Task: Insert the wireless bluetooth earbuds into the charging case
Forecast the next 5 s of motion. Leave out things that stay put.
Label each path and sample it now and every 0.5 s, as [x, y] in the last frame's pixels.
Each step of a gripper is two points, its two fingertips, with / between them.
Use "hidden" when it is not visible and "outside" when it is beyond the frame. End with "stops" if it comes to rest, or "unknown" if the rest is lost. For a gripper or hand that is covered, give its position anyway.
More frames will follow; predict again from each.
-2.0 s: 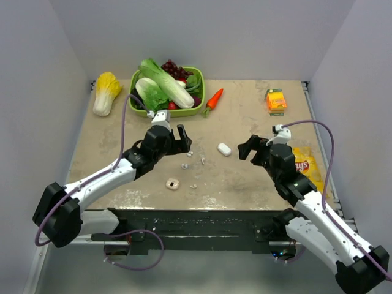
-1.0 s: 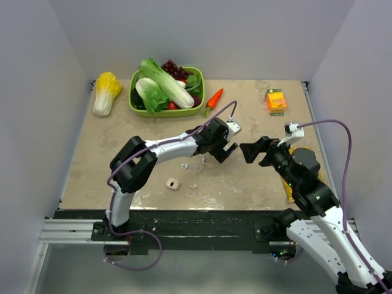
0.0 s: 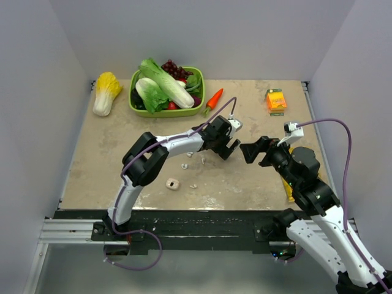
white charging case: hidden hidden hidden hidden hidden hidden [208, 143] [194, 167] [189, 170] stops
robot's left gripper: [215, 143]/[229, 155] [216, 142]/[230, 154] [215, 143]/[230, 154] [218, 144]/[230, 154] [216, 144]/[230, 154] [210, 148]/[222, 157] [202, 137]/[215, 148] [189, 164]/[199, 177] stops
robot's right gripper: [241, 144]/[260, 143] [241, 144]/[260, 143] [241, 144]/[260, 144] [243, 145]/[261, 145] [242, 146]/[261, 145] [247, 140]/[267, 142] [246, 135]/[265, 138] [221, 142]/[240, 137] [196, 166]/[213, 156] [187, 171]/[203, 160] [188, 169]/[204, 159]

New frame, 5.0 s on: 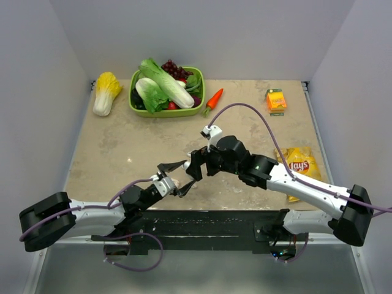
white charging case: [189, 168] [190, 169] [190, 168] [190, 168] [190, 168] [193, 166] [198, 161] [204, 159] [202, 172] stops
robot's left gripper: [187, 161]/[198, 177] [186, 160]/[198, 176] [186, 160]/[197, 175] [186, 160]/[197, 176] [186, 160]/[198, 176] [188, 157]/[200, 172] [189, 155]/[204, 173] [197, 163]/[205, 183] [207, 163]/[209, 182] [208, 167]/[209, 180] [206, 167]/[207, 182]
robot's right gripper: [188, 170]/[204, 160] [192, 165]/[209, 156] [194, 163]/[208, 155] [191, 165]/[201, 159] [192, 164]/[196, 162] [197, 161]/[197, 160] [203, 155]/[203, 154] [205, 155]/[206, 154] [203, 165]/[203, 164] stops

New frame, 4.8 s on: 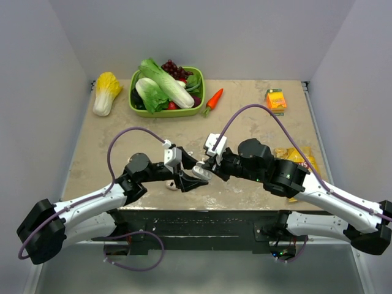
white charging case: [202, 171] [202, 171] [202, 171] [194, 167] [183, 162] [174, 164] stops
robot's left gripper: [206, 167]/[208, 181] [205, 165]/[207, 180] [206, 167]/[206, 179] [205, 172]/[205, 178] [186, 163]/[188, 168] [174, 163]/[177, 167] stops
robot's right gripper: [203, 164]/[203, 163] [203, 164]/[203, 163] [203, 164]/[203, 164] [202, 166]/[203, 164] [214, 145]/[229, 140] [190, 167]/[199, 162] [186, 162]/[191, 159] [184, 156]/[189, 153] [184, 154]/[190, 152] [187, 153]/[190, 152] [191, 152]/[193, 151]

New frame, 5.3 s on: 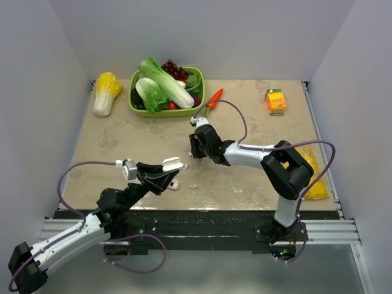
white charging case: [173, 164] [173, 164] [173, 164] [173, 165] [173, 164] [173, 165] [173, 165] [173, 165] [176, 164] [188, 163] [201, 164]
white earbud: [191, 154] [192, 154] [191, 154] [187, 155] [187, 155] [187, 155] hidden hidden hidden [209, 143] [208, 164]
robot's left gripper: [175, 164]/[178, 169] [175, 164]/[178, 169] [175, 165]/[178, 169] [175, 165]/[178, 169] [175, 165]/[178, 169] [175, 165]/[178, 169] [175, 165]/[179, 170] [175, 165]/[179, 170] [176, 165]/[179, 169] [191, 160]/[195, 165] [203, 164]/[204, 171]
robot's right gripper: [193, 151]/[197, 149] [199, 149]/[199, 149] [195, 154]/[195, 154] [192, 156]/[196, 155] [187, 149]/[193, 147] [188, 152]/[194, 150] [186, 154]/[192, 152] [186, 155]/[187, 154] [201, 148]/[201, 148] [211, 146]/[211, 145] [210, 164]/[210, 164]

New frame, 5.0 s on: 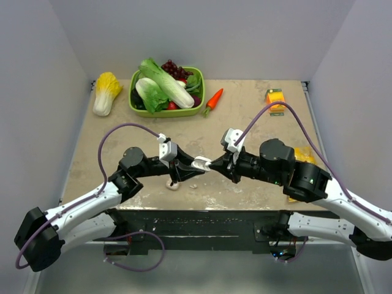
white charging case: [202, 164] [202, 170] [201, 169] [201, 168] [199, 168] [199, 165] [193, 166] [184, 168] stops
white earbud: [208, 164] [205, 173] [205, 172] [205, 171] [203, 171] [203, 169] [198, 169] [189, 171] stops
robot's left gripper: [203, 164]/[204, 171] [204, 171]/[204, 177] [204, 169]/[203, 176] [203, 169]/[203, 176] [202, 169]/[202, 176] [202, 166]/[202, 173] [195, 166]/[196, 173] [184, 168]/[186, 175] stops
robot's right gripper: [210, 164]/[210, 164] [207, 173]/[207, 173] [209, 173]/[209, 172] [208, 170]/[208, 170] [205, 171]/[206, 168] [205, 172]/[209, 164] [221, 144]/[233, 138] [195, 161]/[198, 159] [189, 167]/[189, 167] [186, 170]/[187, 169] [177, 165]/[181, 163]

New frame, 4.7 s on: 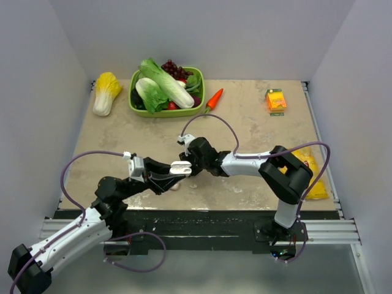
white charging case: [181, 168] [181, 168] [181, 168] [182, 169] [182, 170] [181, 169] [185, 164] [193, 167] [199, 176] stops
white earbud: [186, 170] [186, 170] [187, 171] [187, 172] [187, 172] [187, 171] [190, 167] [199, 170] [204, 178] hidden hidden
white earbud: hidden hidden hidden hidden hidden hidden hidden [203, 154] [197, 171] [196, 175] [194, 176]
robot's left gripper: [183, 168]/[185, 174] [183, 168]/[185, 175] [184, 169]/[185, 175] [184, 169]/[186, 176] [184, 170]/[186, 176] [184, 170]/[186, 176] [185, 165]/[188, 170] [198, 167]/[199, 173] [202, 176]/[202, 183] stops
robot's right gripper: [182, 171]/[185, 169] [177, 167]/[181, 164] [179, 168]/[183, 164] [180, 165]/[184, 162] [184, 161]/[187, 160] [189, 159]/[190, 159] [211, 132]/[211, 132] [200, 163]/[200, 163] [199, 172]/[199, 172] [197, 174]/[197, 174] [196, 175]/[196, 175]

